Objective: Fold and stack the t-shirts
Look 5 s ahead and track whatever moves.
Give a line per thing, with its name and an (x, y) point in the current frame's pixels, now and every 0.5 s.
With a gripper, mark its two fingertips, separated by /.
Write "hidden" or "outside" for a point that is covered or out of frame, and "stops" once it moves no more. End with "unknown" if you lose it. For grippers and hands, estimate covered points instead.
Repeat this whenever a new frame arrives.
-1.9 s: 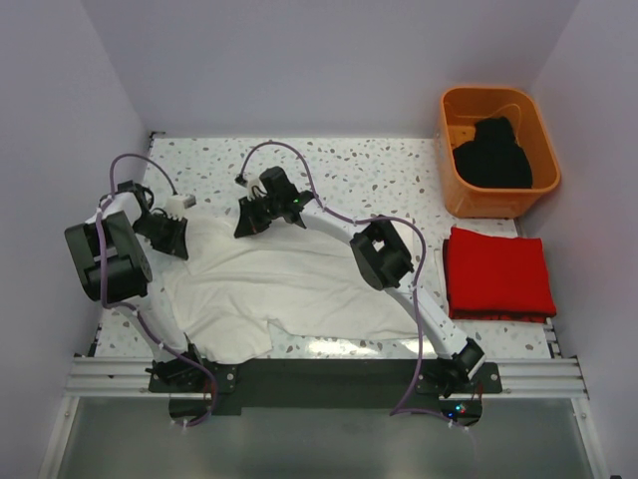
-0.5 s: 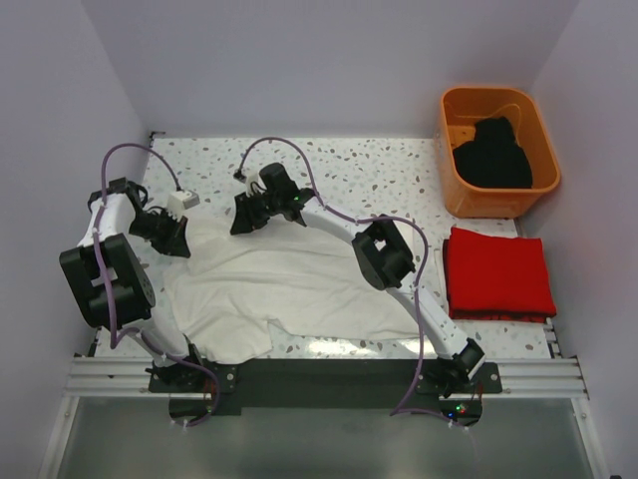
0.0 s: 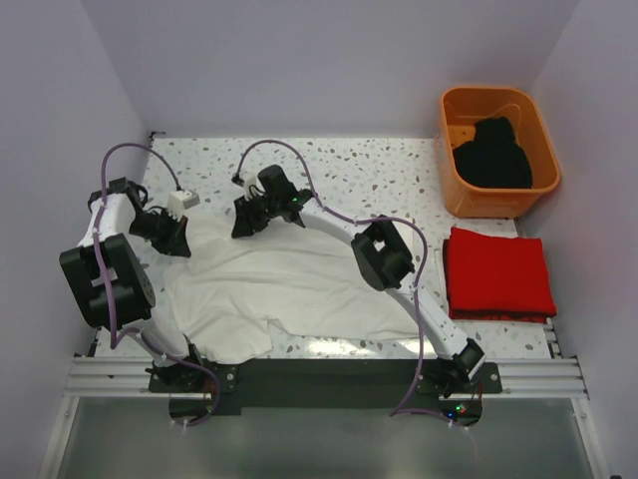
robot's left gripper: (191, 254)/(191, 254) (191, 253)/(191, 253) (191, 254)/(191, 254) (206, 291)/(206, 291) (204, 289)/(204, 290) (203, 279)/(203, 279) (197, 260)/(197, 260) (196, 259)/(196, 259) (205, 272)/(205, 272) (183, 229)/(192, 238) (177, 218)/(189, 218)
robot's right gripper: (232, 237)/(236, 234) (236, 238)/(236, 238) (233, 231)/(233, 231) (232, 242)/(240, 231) (231, 253)/(239, 238) (234, 257)/(235, 255) (232, 248)/(232, 248) (231, 246)/(231, 246) (239, 256)/(239, 256) (256, 278)/(258, 266) (336, 204)/(345, 196)

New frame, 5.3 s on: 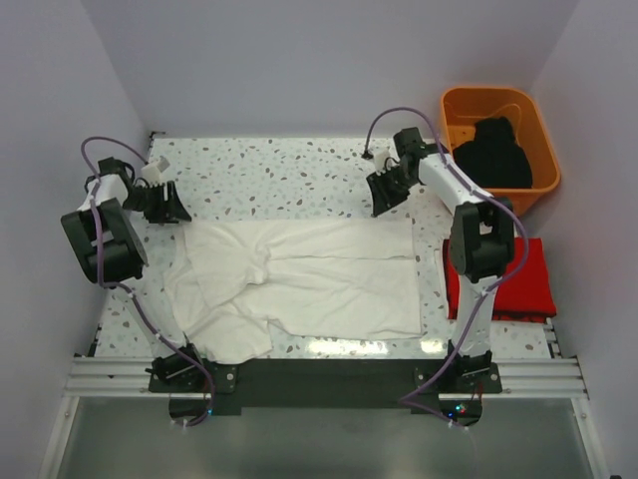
white t-shirt: (287, 283) (285, 281) (278, 260) (278, 259) (276, 243) (273, 221) (273, 221) (273, 221) (273, 221) (273, 225) (273, 229)
robot's left gripper: (179, 220)/(191, 218) (173, 220)/(186, 217) (165, 204)/(178, 201) (188, 206)/(197, 209) (189, 217)/(195, 218) (186, 185)/(202, 190) (188, 232)/(199, 248) (194, 264)/(202, 280) (189, 268)/(197, 286) (193, 275)/(194, 278) (183, 280)/(183, 280)
robot's right gripper: (374, 215)/(380, 211) (387, 229)/(392, 226) (383, 201)/(389, 197) (378, 202)/(384, 198) (381, 205)/(386, 201) (372, 181)/(386, 168) (382, 240)/(390, 220) (384, 263)/(389, 249) (385, 256)/(386, 253) (386, 252)/(386, 252) (389, 257)/(389, 257)

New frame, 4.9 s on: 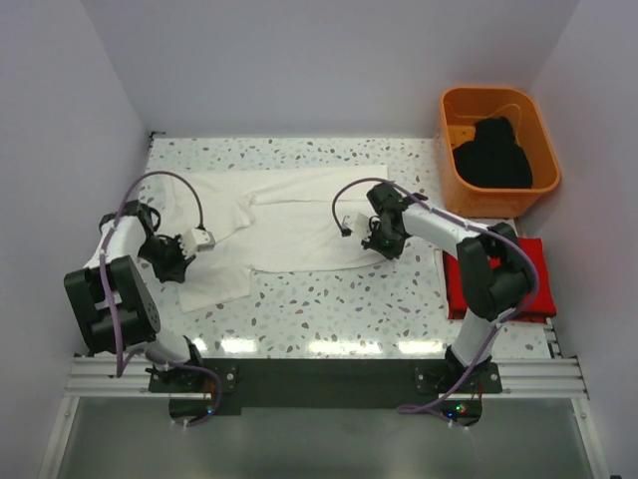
white t-shirt: (273, 229) (275, 228) (278, 210) (278, 209) (278, 209) (278, 209) (278, 209) (278, 209) (283, 210) (288, 228) (288, 228)
robot's left gripper: (185, 280)/(185, 280) (180, 264)/(180, 264) (178, 215)/(178, 215) (185, 203)/(185, 203) (190, 200)/(190, 200) (190, 199)/(190, 199) (178, 192)/(185, 197) (172, 227)/(180, 230) (172, 241)/(177, 242) (183, 263)/(190, 266) (189, 248)/(200, 247)
robot's right gripper: (389, 257)/(389, 257) (394, 257)/(394, 257) (392, 223)/(392, 223) (389, 214)/(389, 214) (390, 217)/(390, 217) (389, 213)/(389, 213) (390, 210)/(396, 197) (391, 221)/(394, 218) (390, 230)/(393, 227) (400, 235)/(404, 231) (299, 221)/(309, 211)

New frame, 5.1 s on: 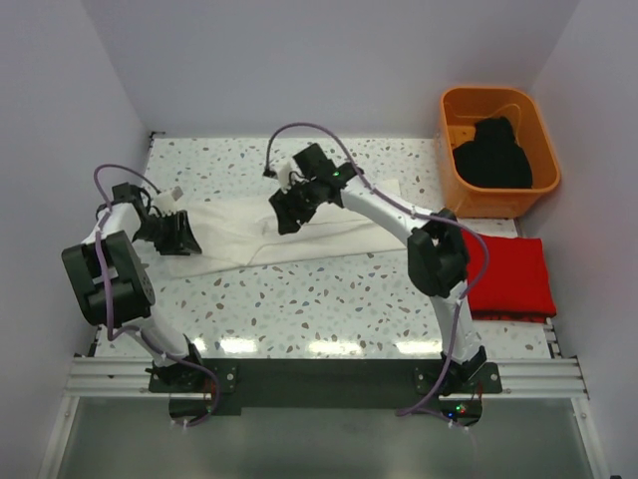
robot's left gripper: (190, 253)/(201, 250) (186, 260)/(197, 253) (186, 257)/(197, 251) (187, 257)/(197, 250) (188, 250)/(197, 243) (190, 245)/(196, 241) (190, 245)/(196, 241) (192, 243)/(195, 241) (192, 231)/(192, 231) (201, 208)/(201, 208) (202, 202)/(202, 202)
robot's right gripper: (280, 232)/(289, 221) (242, 266)/(246, 250) (246, 268)/(248, 253) (239, 252)/(239, 252) (239, 255)/(239, 255) (240, 253)/(240, 253) (239, 248)/(239, 248) (239, 248)/(239, 248) (240, 242)/(240, 242) (253, 209)/(253, 209) (252, 201)/(252, 201)

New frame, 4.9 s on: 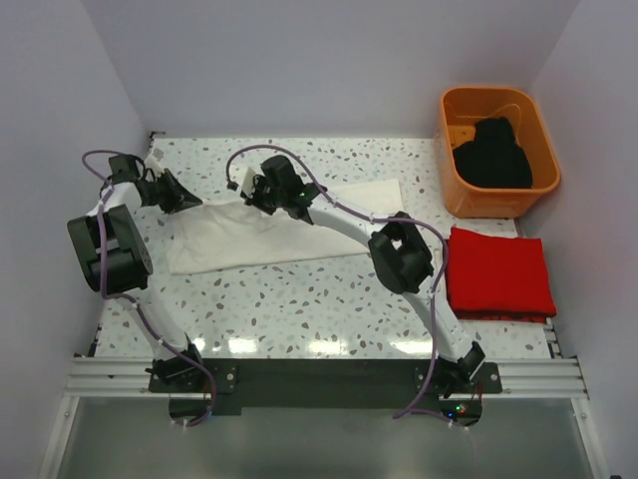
white t-shirt: (288, 228) (288, 228) (288, 228) (288, 228) (288, 228) (288, 228) (288, 228) (292, 226) (292, 213) (294, 224) (297, 245)
robot's left gripper: (202, 201)/(202, 201) (206, 218)/(206, 218) (211, 236)/(211, 236) (209, 218)/(209, 218) (200, 213)/(200, 213) (198, 227)/(198, 227) (191, 221)/(197, 217) (217, 232)/(224, 231) (211, 217)/(216, 218) (208, 178)/(219, 179) (208, 187)/(221, 189)
robot's right gripper: (252, 201)/(252, 201) (259, 210)/(259, 210) (262, 207)/(262, 207) (263, 201)/(263, 201) (257, 207)/(257, 207) (253, 227)/(253, 227) (260, 246)/(262, 232) (316, 188)/(322, 178) (373, 199)/(379, 192) (378, 225)/(380, 222) (361, 307)/(361, 303)

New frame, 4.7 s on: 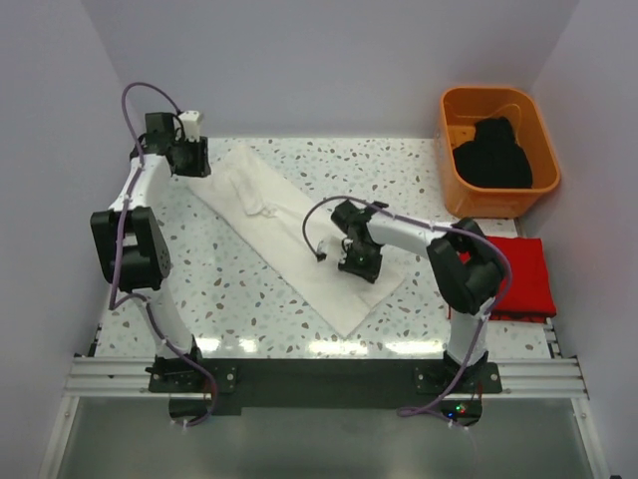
white t-shirt: (297, 241) (298, 248) (301, 252) (306, 254) (310, 255) (310, 255) (309, 251) (307, 239) (305, 236) stops
robot's left gripper: (198, 170)/(211, 172) (227, 196)/(237, 198) (273, 173)/(281, 177) (254, 149)/(270, 154) (255, 184)/(268, 188) (272, 198)/(280, 200) (275, 190)/(282, 191) (276, 175)/(283, 177) (258, 143)/(281, 153) (244, 185)/(258, 220) (261, 311)/(255, 339)
robot's right gripper: (372, 282)/(372, 279) (360, 264)/(361, 260) (372, 272)/(373, 270) (357, 308)/(357, 307) (323, 313)/(323, 309) (330, 200)/(331, 200) (334, 190)/(334, 190) (337, 174)/(338, 174) (324, 164)/(344, 145) (326, 224)/(333, 187) (352, 341)/(345, 320)

